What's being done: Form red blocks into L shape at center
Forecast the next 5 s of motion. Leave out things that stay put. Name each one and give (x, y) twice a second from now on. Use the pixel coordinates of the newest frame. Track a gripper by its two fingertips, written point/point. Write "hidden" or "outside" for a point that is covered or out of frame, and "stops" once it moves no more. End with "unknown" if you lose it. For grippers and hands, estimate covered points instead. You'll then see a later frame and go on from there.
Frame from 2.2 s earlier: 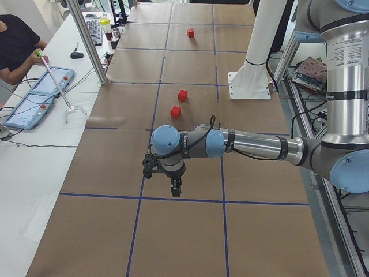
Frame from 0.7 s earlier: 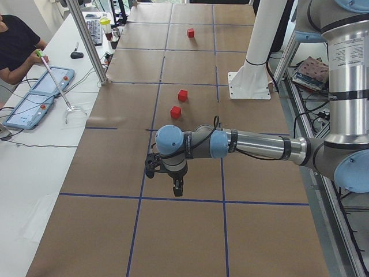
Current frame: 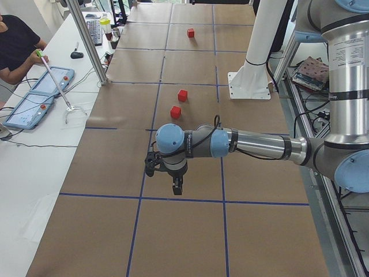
red cube: (191, 33) (191, 33) (191, 33) (191, 33) (191, 33) (190, 33) (189, 33) (190, 40) (192, 51) (193, 64) (193, 72)
robot's right gripper: (196, 7)/(194, 2) (195, 15)/(193, 11) (193, 27)/(191, 22) (192, 32)/(190, 27) (193, 35)/(191, 30) (194, 37)/(191, 31) (192, 38)/(190, 34) (192, 40)/(190, 38) (192, 55)/(191, 52) (192, 68)/(192, 65) (191, 79)/(191, 75)

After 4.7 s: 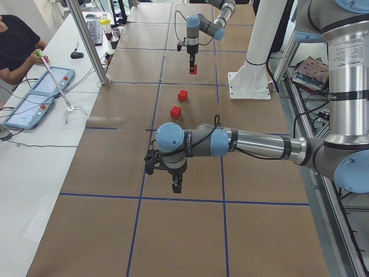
red cube: (193, 69) (194, 74) (194, 78) (195, 80) stops
robot's left gripper: (179, 188)/(180, 168) (179, 188)/(180, 167) (179, 188)/(180, 167) (179, 188)/(180, 168) (179, 188)/(180, 168) (179, 188)/(180, 168) (179, 188)/(180, 168) (179, 188)/(180, 168) (178, 185)/(179, 165) (172, 162)/(178, 144) (169, 129)/(176, 113)
robot's right gripper: (192, 73)/(192, 70) (190, 80)/(191, 77) (191, 83)/(192, 79) (193, 84)/(193, 80) (193, 85)/(194, 81) (194, 85)/(195, 81) (194, 85)/(195, 81) (194, 86)/(195, 80) (193, 81)/(194, 74) (191, 65)/(192, 59) (188, 54)/(188, 49)

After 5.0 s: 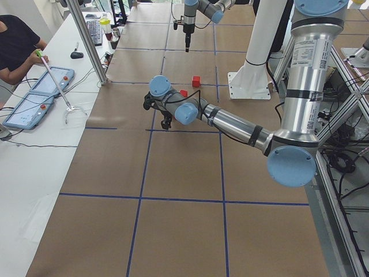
red cube: (183, 96) (183, 96) (183, 96) (183, 96) (182, 96) (182, 97) (181, 92) (180, 86) (184, 84) (187, 83) (190, 82)
robot's left gripper: (170, 127)/(176, 112) (176, 101)/(180, 87) (182, 95)/(186, 83) (182, 96)/(187, 86) (181, 98)/(186, 88) (179, 100)/(184, 92) (177, 99)/(180, 94) (179, 88)/(180, 83) (184, 85)/(184, 80) (187, 86)/(187, 81) (188, 86)/(188, 81)
robot's right gripper: (188, 54)/(188, 48) (186, 46)/(186, 40) (188, 42)/(187, 37) stops

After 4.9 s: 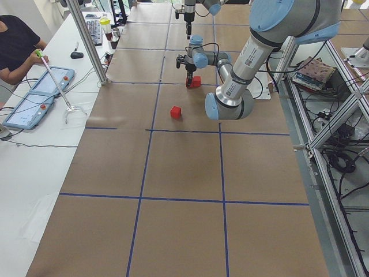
robot's left gripper: (188, 86)/(188, 81) (188, 86)/(189, 81) (189, 86)/(189, 81) (189, 86)/(189, 81) (189, 86)/(190, 81) (189, 86)/(190, 80) (187, 81)/(188, 73) (181, 82)/(184, 73) (173, 97)/(178, 88) (170, 111)/(176, 101) (171, 114)/(177, 104)

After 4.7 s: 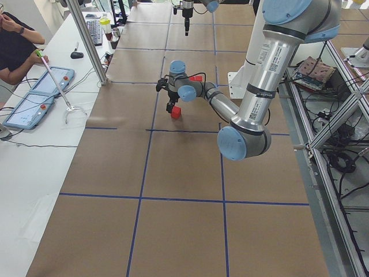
red cube: (176, 113) (176, 113) (176, 113) (176, 112) (178, 106) (181, 97) (184, 91) (184, 89) (185, 87) (186, 86) (188, 85)
robot's left gripper: (170, 113)/(176, 103) (171, 116)/(177, 106) (172, 118)/(177, 108) (174, 118)/(179, 110) (177, 111)/(179, 105) (178, 100)/(178, 94) (190, 94)/(185, 90) (193, 92)/(186, 90) (191, 90)/(183, 89) (189, 88)/(181, 87) (192, 87)/(185, 86)

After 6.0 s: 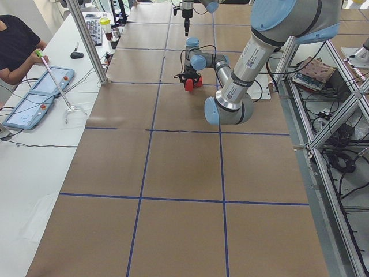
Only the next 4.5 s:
robot's left gripper: (193, 87)/(185, 87) (193, 87)/(185, 87) (194, 87)/(186, 87) (194, 87)/(187, 87) (195, 87)/(185, 86) (197, 84)/(184, 84) (198, 81)/(186, 80) (198, 79)/(185, 76) (195, 85)/(183, 79) (188, 96)/(180, 86)
robot's right gripper: (188, 38)/(188, 33) (188, 38)/(188, 33) (188, 38)/(188, 33) (188, 38)/(188, 33) (188, 38)/(188, 33) (188, 38)/(188, 33) (188, 38)/(188, 33) (187, 37)/(187, 32) (182, 30)/(184, 26) (179, 24)/(180, 19)

